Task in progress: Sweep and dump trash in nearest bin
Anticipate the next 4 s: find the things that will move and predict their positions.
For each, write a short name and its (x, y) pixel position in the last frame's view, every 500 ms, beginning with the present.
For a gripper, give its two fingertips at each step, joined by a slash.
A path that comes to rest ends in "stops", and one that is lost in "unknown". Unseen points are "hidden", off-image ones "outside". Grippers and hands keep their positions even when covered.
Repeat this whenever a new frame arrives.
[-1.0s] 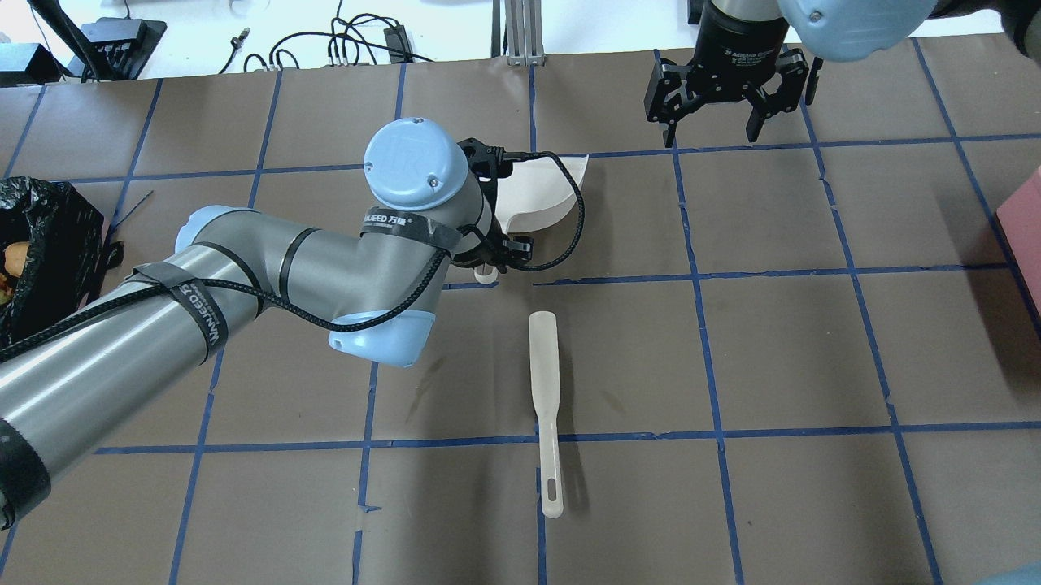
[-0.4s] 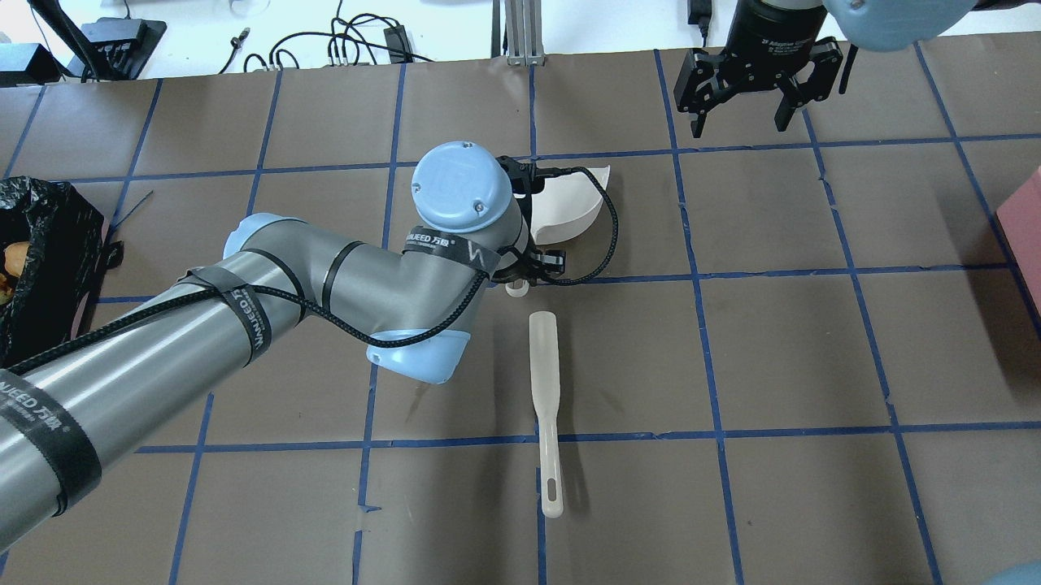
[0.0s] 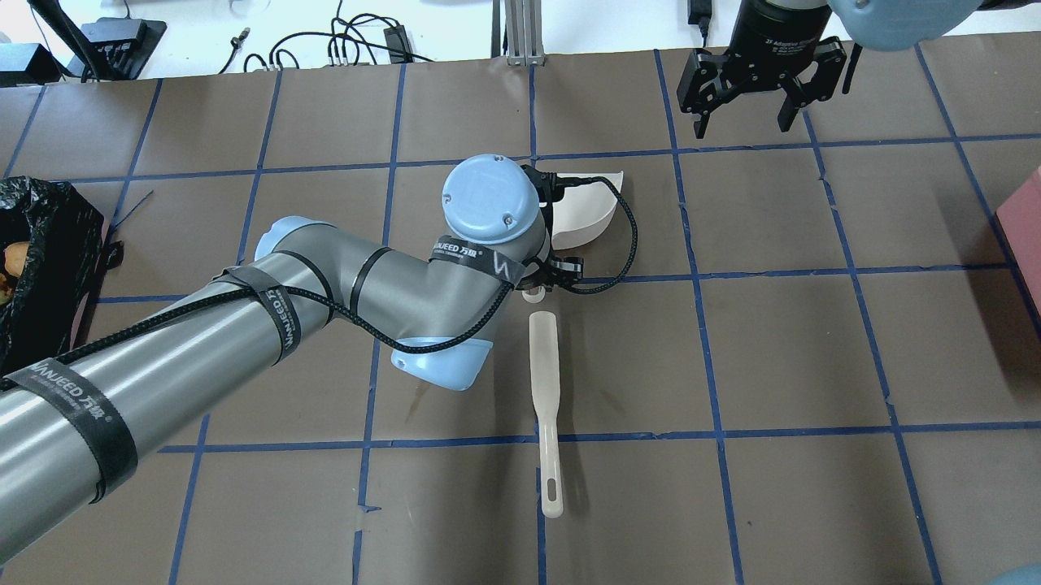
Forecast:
robot's left gripper: (528, 285)/(550, 286) (517, 275)/(547, 277) (406, 245)/(473, 242) (240, 235)/(320, 234) (181, 187)/(266, 182) (220, 187)/(305, 183) (197, 187)/(286, 187) (194, 187)/(284, 187) (203, 190)/(291, 189)
robot's right gripper: (700, 133)/(778, 127) (697, 145)/(774, 139) (695, 145)/(772, 139) (693, 144)/(770, 138) (692, 144)/(769, 138) (690, 145)/(767, 139) (690, 140)/(768, 135) (693, 126)/(777, 120) (679, 127)/(765, 121)

